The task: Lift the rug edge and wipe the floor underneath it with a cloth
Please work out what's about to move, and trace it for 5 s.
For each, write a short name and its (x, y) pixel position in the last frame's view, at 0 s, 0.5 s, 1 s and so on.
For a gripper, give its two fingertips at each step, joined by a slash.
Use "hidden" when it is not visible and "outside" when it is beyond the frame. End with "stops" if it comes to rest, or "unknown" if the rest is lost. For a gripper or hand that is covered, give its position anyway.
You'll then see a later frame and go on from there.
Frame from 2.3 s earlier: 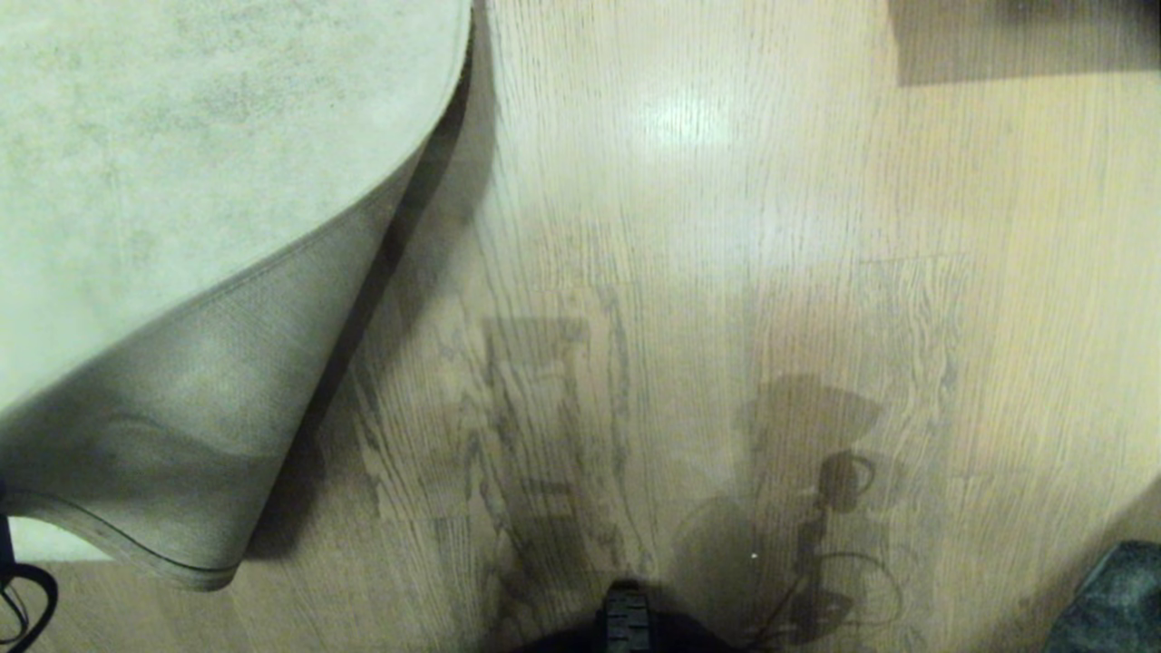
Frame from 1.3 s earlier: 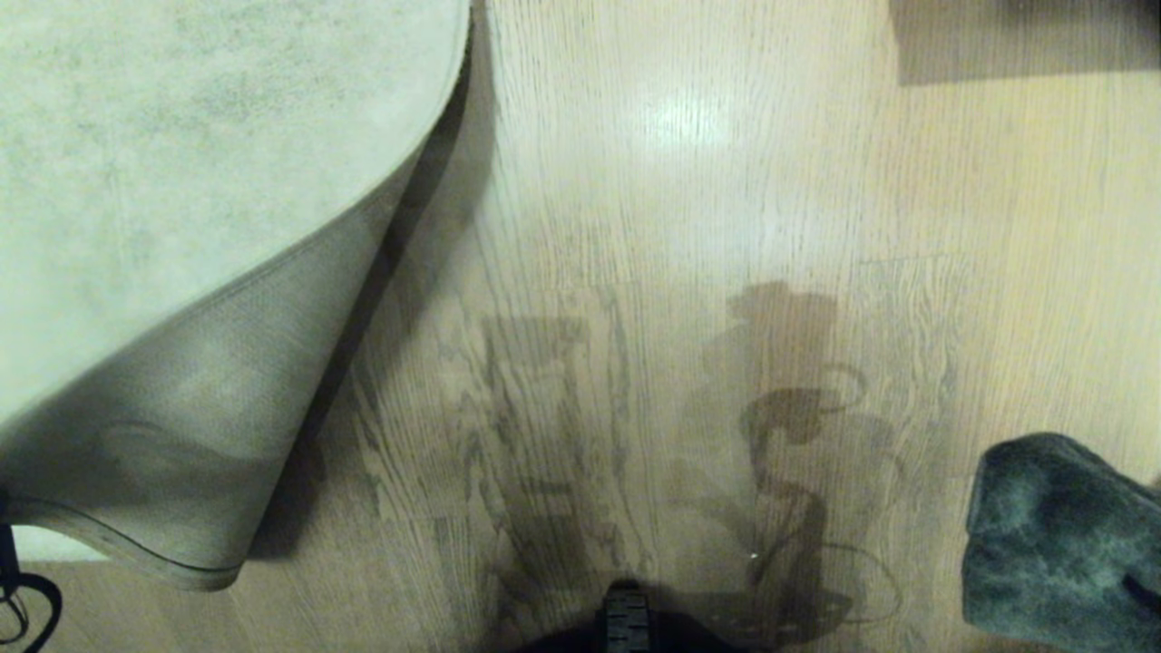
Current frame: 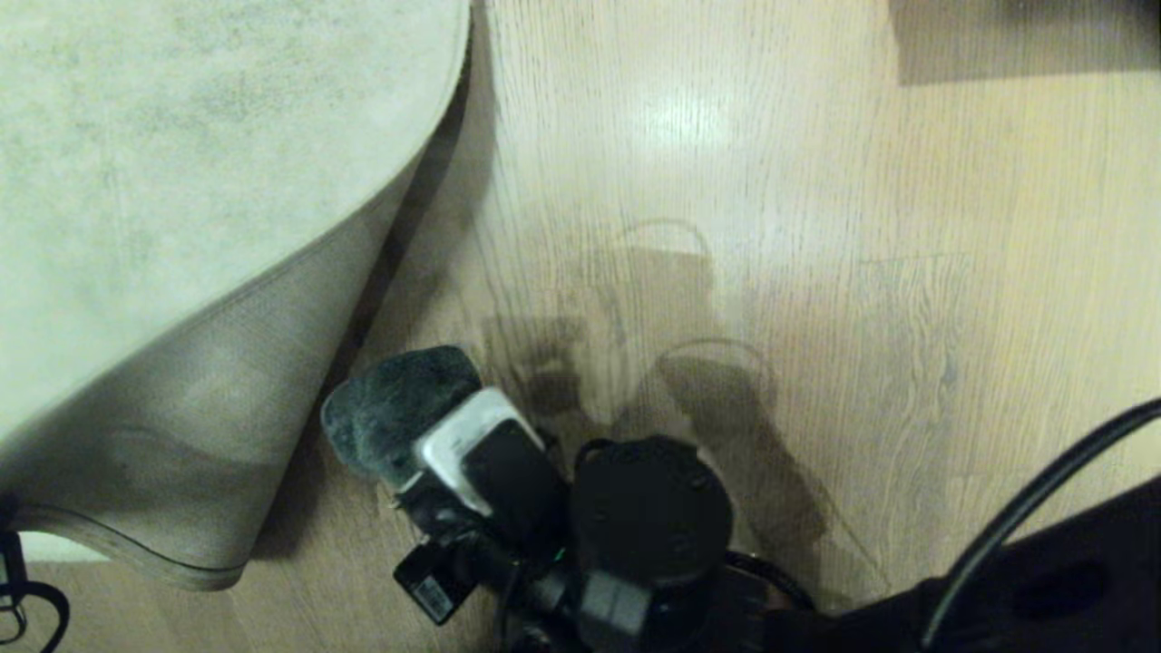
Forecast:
dark grey cloth: (410, 424) (339, 478) (332, 499) (383, 463) (455, 419) (484, 390) (470, 395) (454, 402) (434, 417) (393, 483) (400, 510)
robot's right gripper: (379, 459)/(388, 451) (289, 531)/(298, 523) (280, 548)/(289, 541) (342, 490)/(349, 485) (413, 433)/(419, 430) (461, 382)/(466, 379) (518, 302)/(524, 300) (506, 312)/(512, 309) (387, 436)/(394, 432) (355, 512)/(362, 506) (364, 535)/(370, 530)

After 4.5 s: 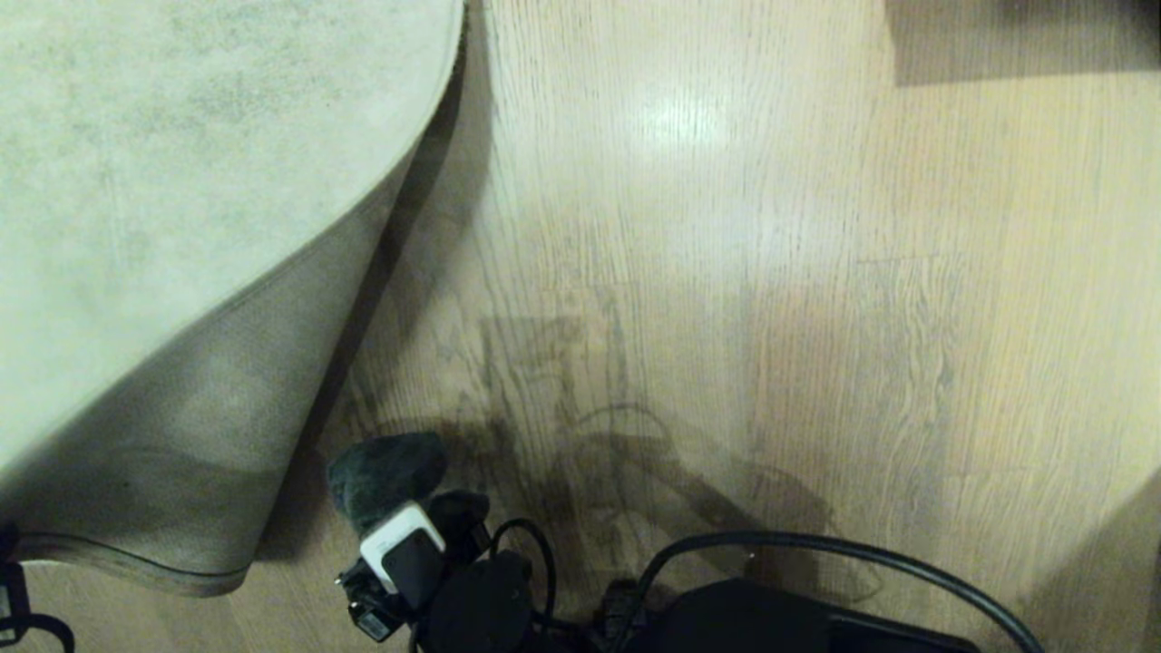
dark grey cloth: (390, 488) (401, 512) (418, 494) (456, 431) (491, 365) (497, 347) (468, 396) (439, 445) (462, 422) (489, 369) (556, 349)
robot's left gripper: outside outside outside outside outside outside outside outside outside outside outside/(1, 608)
robot's right gripper: (354, 513)/(362, 507) (365, 538)/(372, 532) (378, 538)/(384, 533) (436, 426)/(441, 423) (464, 342)/(470, 339) (455, 344)/(461, 340) (397, 451)/(403, 447) (392, 475)/(398, 471) (446, 413)/(451, 411) (488, 345)/(493, 343) (525, 296)/(531, 294)

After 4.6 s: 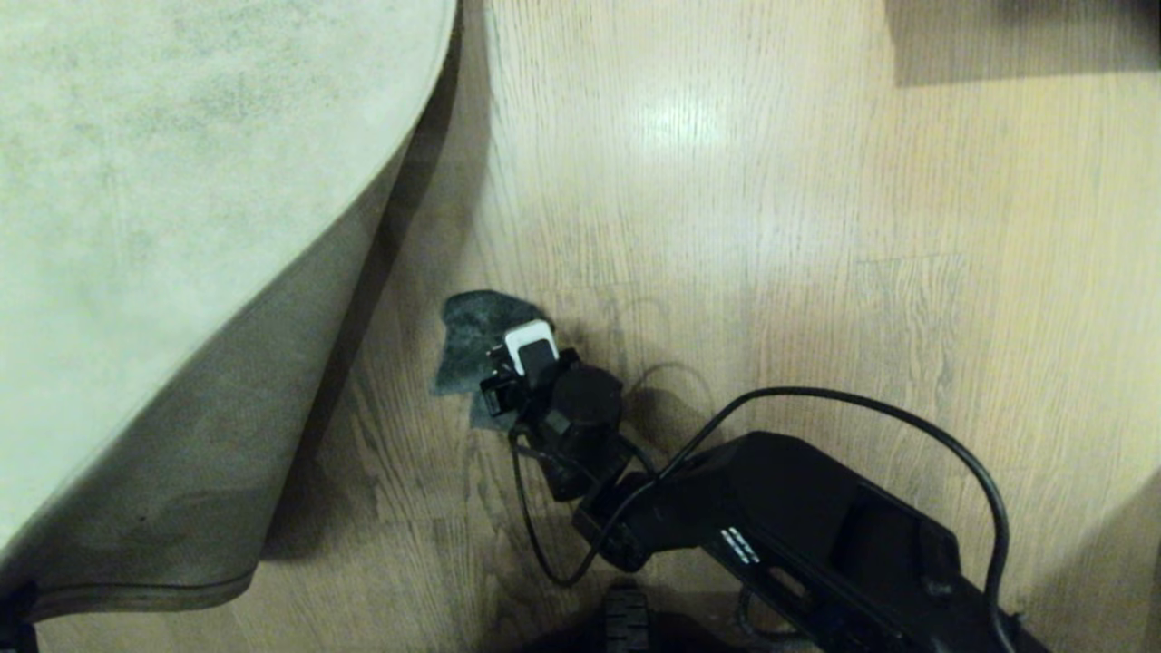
dark grey cloth: (493, 355) (572, 347) (651, 338) (732, 330) (868, 333) (1026, 349) (1099, 420) (1135, 487) (1140, 567) (1139, 613) (1136, 617)
robot's left gripper: outside outside/(2, 608) outside/(6, 609) outside/(8, 609) outside/(10, 610) stops
robot's right gripper: (497, 328)/(502, 326) (531, 294)/(537, 293) (602, 308)/(608, 307) (723, 312)/(729, 311) (850, 311)/(857, 310) (1021, 338)/(1030, 338) (1159, 419)/outside outside outside outside outside

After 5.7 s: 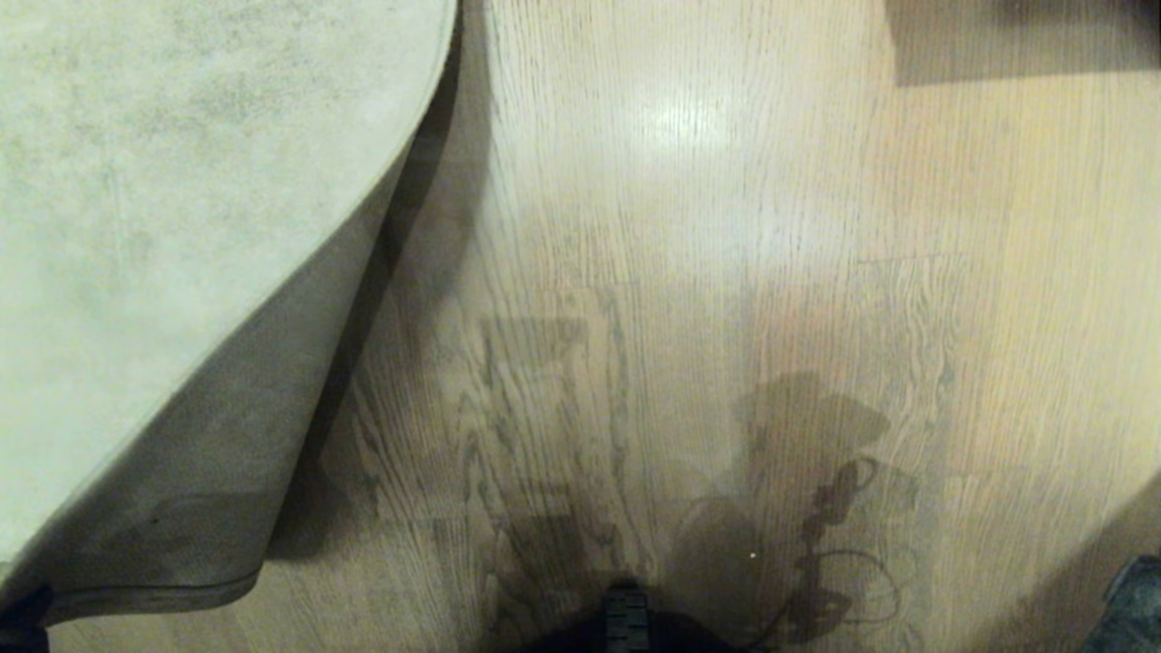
light grey rug: (185, 252) (185, 252) (185, 253) (185, 254) (185, 254) (187, 256) (211, 266) (236, 276) (258, 285) stops
robot's left gripper: outside/(16, 610) outside/(19, 610) (8, 614)/(27, 611) (9, 616)/(28, 613) (14, 621)/(33, 618) (19, 625)/(38, 622) (38, 628)/(56, 626) (34, 620)/(125, 616) (25, 570)/(161, 575) (96, 560)/(194, 574) (235, 618)/(237, 619)

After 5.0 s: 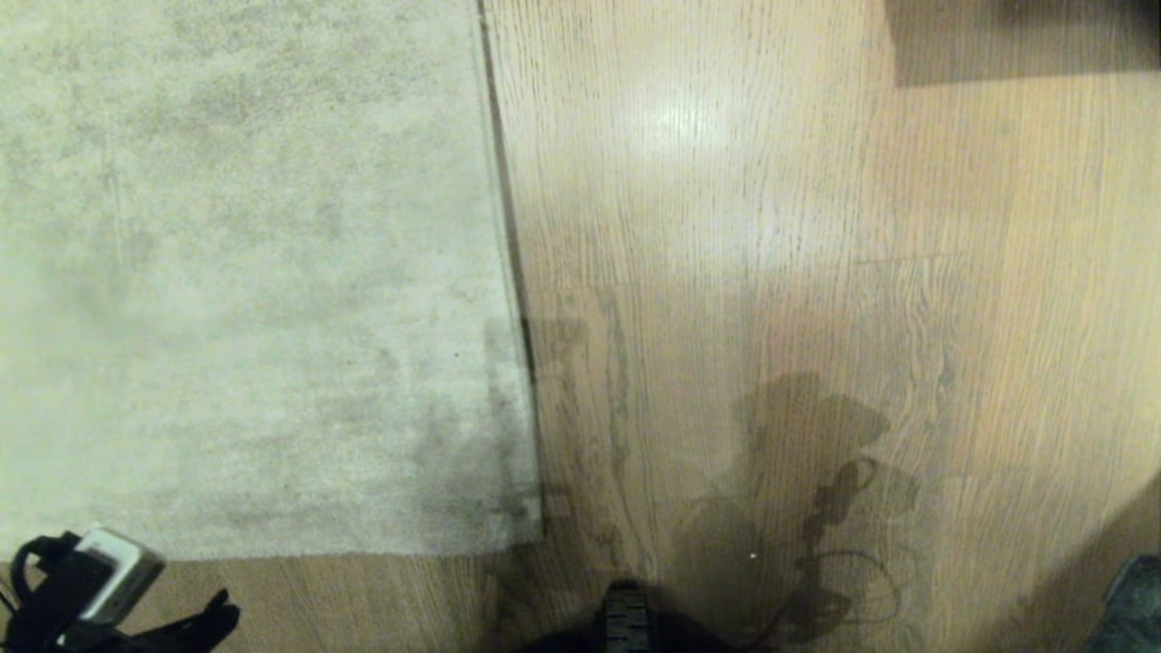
robot's left gripper: (235, 618)/(237, 619) outside (443, 549)/(445, 550) (471, 526)/(472, 527) (473, 493)/(475, 494) (471, 496)/(473, 497) (405, 544)/(407, 545) (275, 551)/(278, 551) outside outside outside

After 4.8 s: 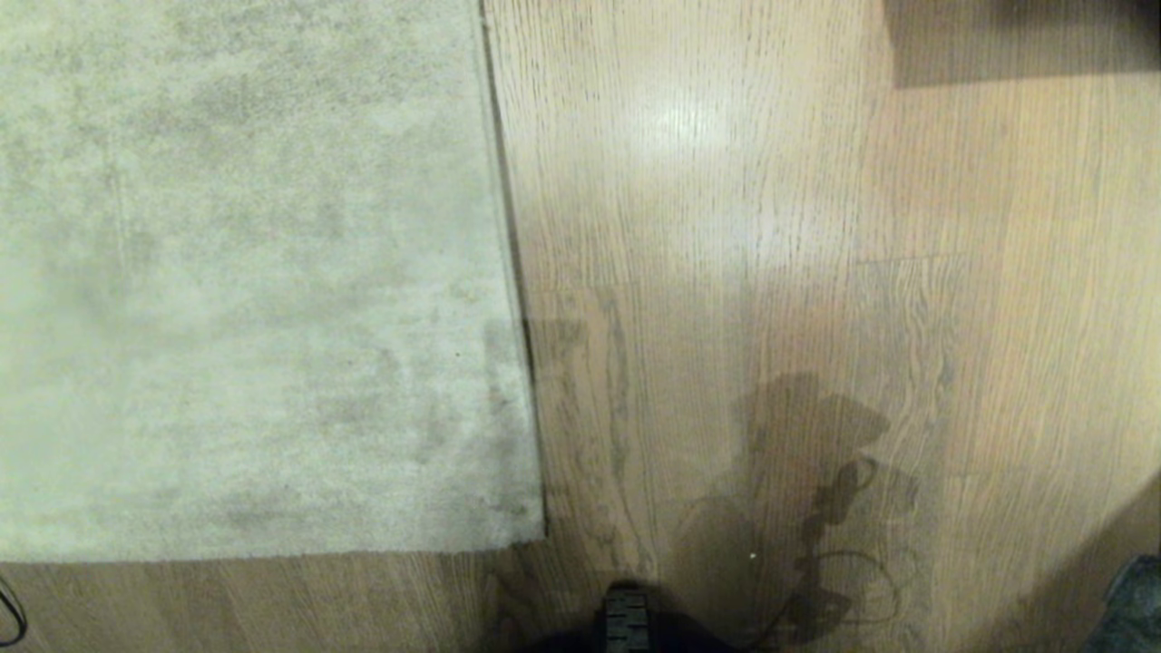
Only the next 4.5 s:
light grey rug: (259, 285) (259, 285) (259, 285) (259, 285) (259, 285) (259, 285) (242, 286) (217, 287) (186, 289) (181, 292)

